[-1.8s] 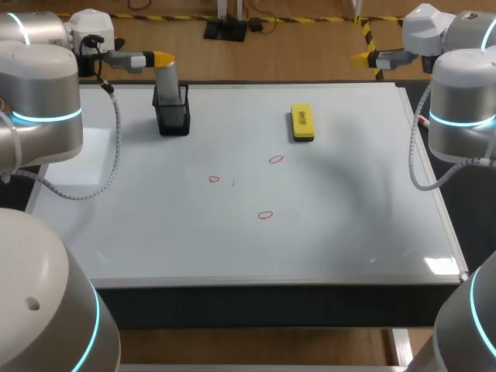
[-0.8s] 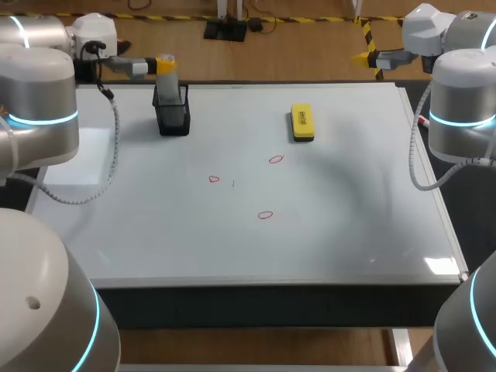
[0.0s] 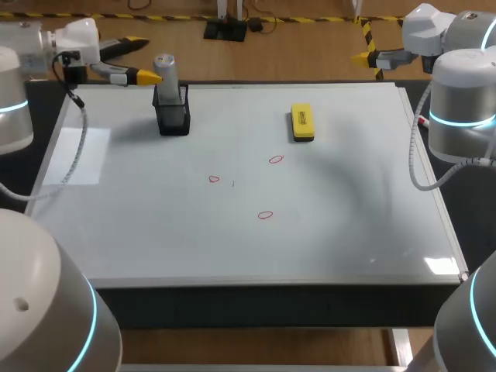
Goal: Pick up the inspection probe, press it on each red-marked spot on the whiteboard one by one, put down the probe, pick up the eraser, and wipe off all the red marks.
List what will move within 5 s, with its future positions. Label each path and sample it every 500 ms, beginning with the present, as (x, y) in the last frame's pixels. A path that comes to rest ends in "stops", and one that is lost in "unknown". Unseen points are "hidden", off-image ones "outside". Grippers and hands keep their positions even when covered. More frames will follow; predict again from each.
gray cylindrical inspection probe: (169, 93) (169, 93) (169, 93) (169, 93) (170, 93) (169, 89) (166, 76) (163, 62) (159, 50) (146, 48) (127, 62)
robot's left gripper: (154, 57) (167, 64) (177, 68) (181, 71) (180, 74) (178, 69) (175, 54) (173, 40) (168, 27) (156, 25) (134, 40)

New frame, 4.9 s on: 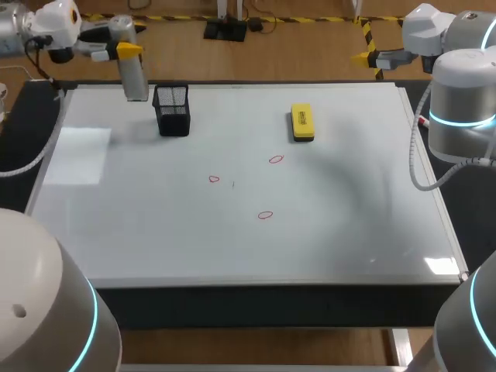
gray cylindrical inspection probe: (129, 58) (118, 79) (112, 94) (110, 98) stops
robot's left gripper: (138, 36) (127, 57) (119, 73) stops
robot's right gripper: (376, 42) (376, 42) (376, 42) (376, 42) (375, 42) (341, 56) (319, 70) (306, 78) (304, 79) (303, 86) (303, 103)

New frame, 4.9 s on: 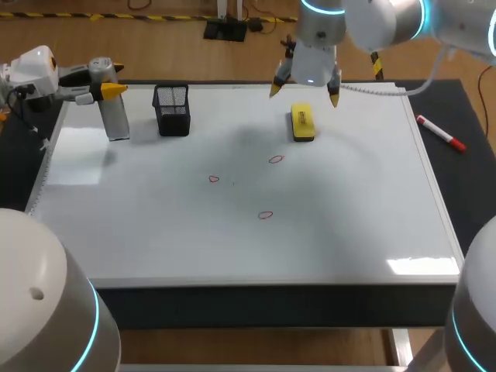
gray cylindrical inspection probe: (110, 98) (110, 98) (110, 98) (110, 98) (110, 98) (110, 98) (110, 98) (110, 98) (115, 102) (136, 117) (169, 132)
yellow whiteboard eraser: (302, 122) (302, 122) (302, 122) (305, 118) (327, 115) (361, 121) (380, 126) stops
robot's left gripper: (118, 76) (118, 76) (118, 76) (118, 76) (118, 76) (118, 76) (118, 76) (118, 76) (120, 77) (145, 96) (180, 112)
robot's right gripper: (304, 102) (305, 114) (303, 120) (302, 119) (326, 111) (364, 121) (384, 127) stops

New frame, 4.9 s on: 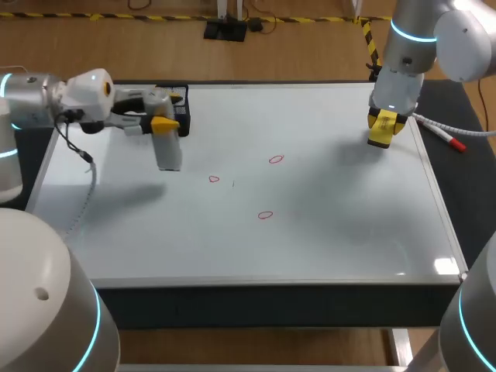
gray cylindrical inspection probe: (163, 129) (194, 144) (203, 145) (207, 147) (208, 148) (208, 148) (201, 133) (164, 119) (126, 126) (104, 129) (103, 130)
yellow whiteboard eraser: (384, 127) (384, 127) (384, 127) (384, 127) (384, 127) (384, 127) (384, 127) (384, 127) (384, 127) (383, 127) (374, 130)
robot's left gripper: (173, 108) (204, 124) (214, 125) (217, 129) (219, 130) (219, 129) (213, 115) (172, 98) (135, 104) (111, 107) (111, 108)

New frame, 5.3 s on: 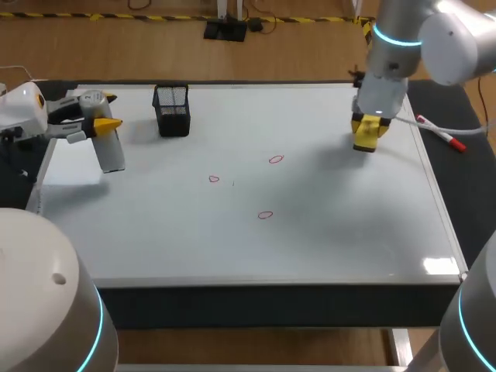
yellow whiteboard eraser: (368, 132) (323, 140) (273, 151) (230, 160) (204, 168) (198, 174) (203, 175) (213, 173) (228, 164) (249, 147) (291, 137)
robot's right gripper: (369, 131) (323, 140) (271, 150) (229, 159) (200, 167) (197, 172) (203, 174) (216, 171) (221, 167) (249, 145) (291, 132)

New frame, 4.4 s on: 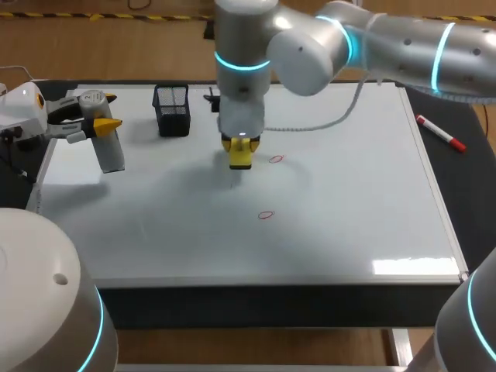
gray cylindrical inspection probe: (103, 131) (103, 131) (103, 131) (103, 131) (103, 131) (106, 131) (145, 125) (193, 120) (237, 120) (258, 121) (273, 122)
yellow whiteboard eraser: (241, 149) (283, 139) (325, 134) (357, 138) (370, 141) stops
robot's left gripper: (110, 108) (110, 108) (110, 108) (110, 108) (110, 108) (111, 109) (156, 103) (206, 98) (253, 100) (283, 102) (289, 103)
robot's right gripper: (241, 148) (282, 134) (328, 131) (362, 138) (373, 141) stops

